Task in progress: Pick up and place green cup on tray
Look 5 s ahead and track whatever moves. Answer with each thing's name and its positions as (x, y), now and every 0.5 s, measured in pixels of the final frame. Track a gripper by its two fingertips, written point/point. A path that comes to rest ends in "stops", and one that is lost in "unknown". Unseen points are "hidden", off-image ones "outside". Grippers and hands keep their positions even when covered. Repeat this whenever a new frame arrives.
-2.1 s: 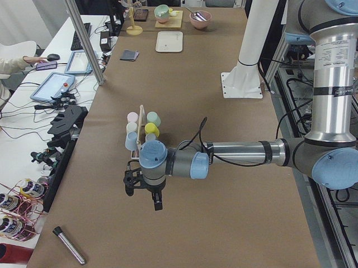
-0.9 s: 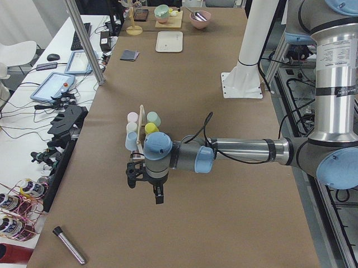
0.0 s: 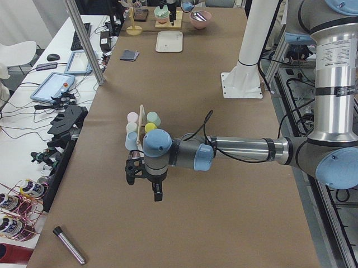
robot's left gripper: (157, 197)/(155, 176) (157, 178)/(155, 158) (153, 148)/(151, 131) (154, 121)/(154, 107) (164, 103)/(168, 91) (172, 95)/(182, 90) (167, 92)/(179, 99) (168, 99)/(176, 112) (168, 103)/(174, 116) (165, 108)/(170, 119) (159, 109)/(164, 120)
robot's right gripper: (174, 26)/(176, 21) (173, 32)/(175, 27) (173, 33)/(175, 29) (175, 33)/(176, 29) (177, 33)/(178, 31) (177, 33)/(178, 31) (177, 33)/(177, 32) (177, 32)/(177, 32) (176, 31)/(176, 31) (174, 29)/(174, 29) (172, 31)/(172, 31)

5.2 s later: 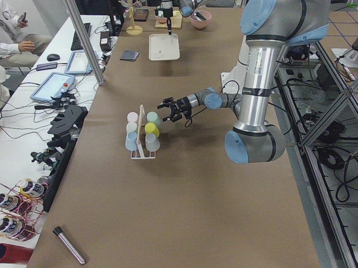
green cup: (154, 119) (154, 119) (154, 119) (154, 119) (154, 119) (154, 119) (153, 118) (153, 118) (153, 116) (152, 115) (152, 110)
cream tray: (164, 47) (164, 61) (166, 74) (170, 83) (173, 92) stops
robot's left gripper: (157, 108)/(162, 120) (153, 110)/(159, 122) (152, 112)/(157, 123) (150, 112)/(155, 123) (149, 114)/(154, 125) (147, 114)/(152, 126) (147, 115)/(152, 126) (146, 116)/(151, 126) (146, 117)/(150, 125) (146, 114)/(150, 123) (147, 107)/(150, 116)
robot's right gripper: (171, 35)/(171, 35) (171, 49)/(171, 49) (176, 62)/(176, 62) (182, 70)/(182, 70) (183, 72)/(183, 72) (177, 67)/(178, 64) (173, 52)/(173, 48) (175, 35)/(173, 32) (178, 22)/(177, 18) (179, 15)/(179, 11) (181, 10)/(182, 6)

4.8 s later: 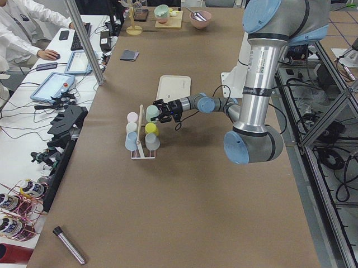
green cup: (152, 114) (153, 104) (156, 97) (158, 90) (163, 85) (168, 80) (174, 75) (176, 79) stops
robot's left gripper: (147, 111)/(150, 120) (147, 100)/(151, 110) (148, 86)/(150, 98) (151, 82)/(154, 93) (158, 80)/(165, 86) (167, 76)/(175, 76) (170, 74)/(179, 71) (172, 81)/(180, 78) stops
robot's right gripper: (180, 11)/(180, 7) (182, 9)/(183, 5) (183, 9)/(184, 5) (184, 8)/(185, 4) (185, 8)/(186, 4) stops

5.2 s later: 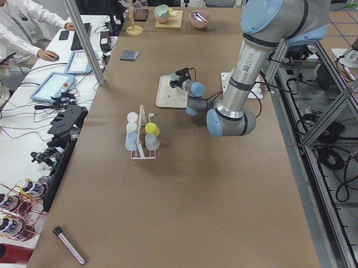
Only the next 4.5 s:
robot's left gripper: (171, 81)/(179, 78) (170, 81)/(180, 77) (169, 78)/(180, 74) (167, 75)/(178, 70) (157, 62)/(168, 58) (133, 64)/(143, 62) (105, 96)/(115, 90) (115, 158)/(119, 141) (149, 188)/(147, 169) (163, 191)/(160, 172)

